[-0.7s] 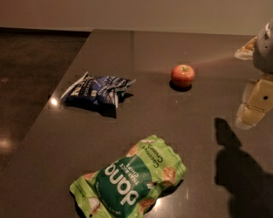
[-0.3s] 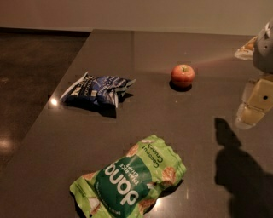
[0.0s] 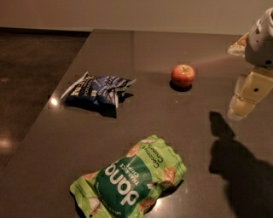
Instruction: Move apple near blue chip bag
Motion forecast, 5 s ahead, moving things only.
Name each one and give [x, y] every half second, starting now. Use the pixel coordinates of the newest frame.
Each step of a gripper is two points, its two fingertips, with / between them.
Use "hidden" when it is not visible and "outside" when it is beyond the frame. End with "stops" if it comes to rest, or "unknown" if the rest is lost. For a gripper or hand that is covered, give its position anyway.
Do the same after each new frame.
red apple: [183, 76] [183, 76] [183, 76] [183, 76] [183, 76] [183, 76] [180, 78] [166, 77] [154, 81] [144, 86] [142, 87]
robot gripper: [233, 117]/[229, 52] [217, 104]/[224, 49] [203, 94]/[219, 49] [190, 89]/[210, 53] [181, 90]/[199, 57] [175, 89]/[188, 64] [170, 86]/[176, 71] [158, 86]/[163, 70] [146, 91]/[150, 73] [137, 96]/[139, 77] [134, 98]/[137, 78]

